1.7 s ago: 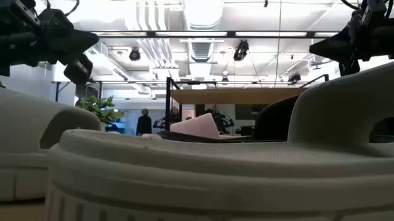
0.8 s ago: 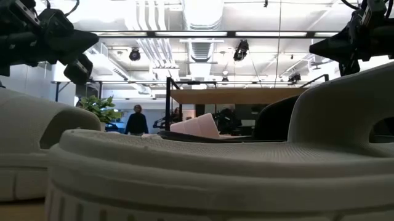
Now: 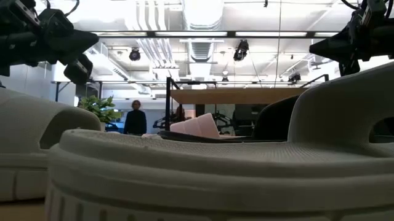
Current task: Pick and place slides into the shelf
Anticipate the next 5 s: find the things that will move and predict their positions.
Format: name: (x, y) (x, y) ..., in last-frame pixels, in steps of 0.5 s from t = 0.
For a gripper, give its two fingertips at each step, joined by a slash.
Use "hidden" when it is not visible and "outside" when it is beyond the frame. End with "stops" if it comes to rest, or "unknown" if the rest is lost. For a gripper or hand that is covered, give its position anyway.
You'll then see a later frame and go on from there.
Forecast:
robot's left gripper: (97, 46)/(97, 45) (97, 46)/(97, 46) outside outside (117, 12)/(117, 12) outside (114, 7)/(114, 7) (115, 8)/(115, 8) (113, 2)/(113, 1) (122, 17)/(121, 14) (121, 57)/(122, 44)
robot's right gripper: (310, 49)/(310, 50) (310, 48)/(309, 48) (310, 35)/(310, 35) (311, 32)/(311, 33) (308, 12)/(308, 13) (294, 35)/(294, 36) (294, 9)/(294, 9) (270, 8)/(270, 9) (255, 29)/(264, 43) (242, 31)/(255, 45) (245, 43)/(259, 56)

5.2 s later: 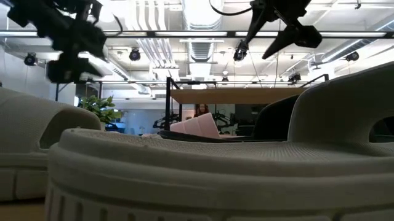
pink slide sandal: hidden hidden hidden hidden hidden hidden hidden (110, 59) (137, 39) (193, 25) (210, 56)
robot's left gripper: (99, 76)/(104, 65) (56, 79)/(64, 67) (24, 91)/(36, 79) (37, 120)/(51, 108) (52, 129)/(65, 115) (63, 123)/(68, 118) (89, 86)/(89, 86) (117, 20)/(117, 20) (139, 17)/(139, 17) (189, 9)/(188, 8) (205, 40)/(204, 39)
robot's right gripper: (248, 45)/(263, 58) (253, 52)/(268, 64) (263, 73)/(280, 83) (266, 78)/(283, 87) (266, 78)/(283, 87) (266, 78)/(283, 87) (264, 76)/(280, 86) (242, 58)/(256, 70) (231, 34)/(243, 45) (234, 33)/(246, 44) (248, 19)/(259, 31)

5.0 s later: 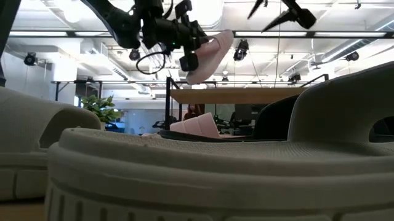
pink slide sandal: (210, 56) (209, 63) (208, 64) (207, 66) (205, 69) (202, 74) (201, 81) (201, 81) (201, 81) (200, 82) (196, 81)
robot's left gripper: (205, 40)/(204, 39) (207, 50)/(207, 50) (207, 53)/(207, 49) (209, 50)/(209, 38) (203, 53)/(205, 42) (206, 52)/(207, 40) (206, 53)/(208, 41) (190, 19)/(194, 7) (174, 16)/(175, 16) stops
robot's right gripper: (248, 19)/(259, 31) (235, 17)/(240, 23) (227, 23)/(230, 27) (224, 31)/(231, 39) (229, 42)/(237, 50) (222, 62)/(231, 68) (227, 53)/(236, 60) (237, 62)/(246, 67) (241, 79)/(241, 79) (233, 88)/(233, 88) (218, 89)/(218, 89)

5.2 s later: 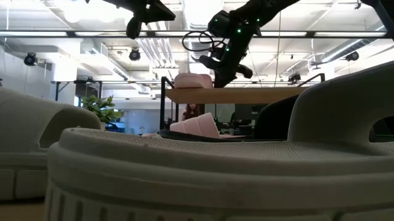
pink slide sandal: (194, 81) (193, 81) (190, 81) (187, 81) stops
pink slide sandal: (211, 133) (211, 133) (211, 133) (211, 133) (211, 133) (211, 133) (211, 133) (211, 133) (211, 133) (211, 117) (270, 58)
robot's left gripper: (173, 17)/(173, 16) (173, 17)/(173, 17) (173, 17)/(173, 16) (173, 17)/(173, 16) (171, 25)/(172, 24) (152, 20)/(153, 19) (127, 22)/(127, 21) (126, 22)/(126, 21) (129, 26)/(129, 25) stops
robot's right gripper: (216, 90)/(216, 90) (218, 89)/(218, 89) (207, 88)/(207, 88) (213, 88)/(213, 88) (226, 55)/(227, 56) (217, 70)/(231, 79) (214, 99)/(230, 110) (198, 112)/(213, 124) (196, 117)/(203, 123) (198, 97)/(199, 97) (250, 39)/(251, 39)

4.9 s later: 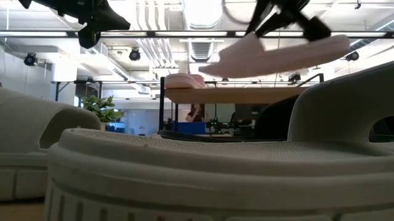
pink slide sandal: (271, 57) (267, 63) (261, 68) (256, 73) (255, 76) (257, 78) (257, 79) (257, 79) (257, 79) (234, 79) (231, 79)
robot's left gripper: (129, 26)/(129, 25) (130, 26)/(130, 26) (130, 26)/(130, 25) (132, 25)/(132, 24) (132, 25)/(132, 24) (132, 25)/(132, 25) (131, 25)/(132, 25) (132, 27)/(132, 26) (137, 25)/(137, 24) (137, 25)/(137, 24) (139, 28)/(139, 27)
robot's right gripper: (245, 44)/(245, 45) (252, 43)/(252, 44) (247, 56)/(247, 57) (239, 58)/(243, 64) (234, 60)/(242, 68) (236, 63)/(244, 70) (232, 62)/(241, 69) (265, 64)/(269, 66) (271, 82)/(272, 82) (248, 83)/(248, 83) (236, 75)/(237, 76)

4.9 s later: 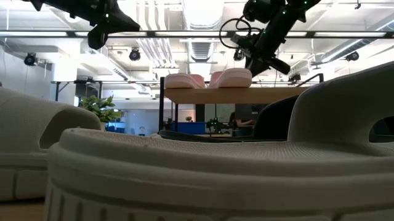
pink slide sandal: (231, 79) (231, 79) (231, 79) (225, 79) (222, 79) (219, 80) stops
robot's left gripper: (138, 28)/(139, 27) (138, 25)/(138, 24) (138, 25)/(138, 25) (138, 26)/(138, 25) (138, 26)/(138, 25) (139, 27)/(139, 27) (139, 28)/(139, 27) (140, 31)/(140, 31) (142, 42)/(142, 42) (141, 42)/(141, 41) (141, 37)/(141, 36)
robot's right gripper: (243, 80)/(243, 80) (243, 75)/(244, 75) (254, 82)/(254, 82) (238, 84)/(238, 84) (245, 87)/(245, 88) (238, 91)/(238, 91) (239, 86)/(239, 86) (281, 68)/(281, 68) (343, 59)/(360, 62) (376, 102)/outside (339, 125)/(365, 128)

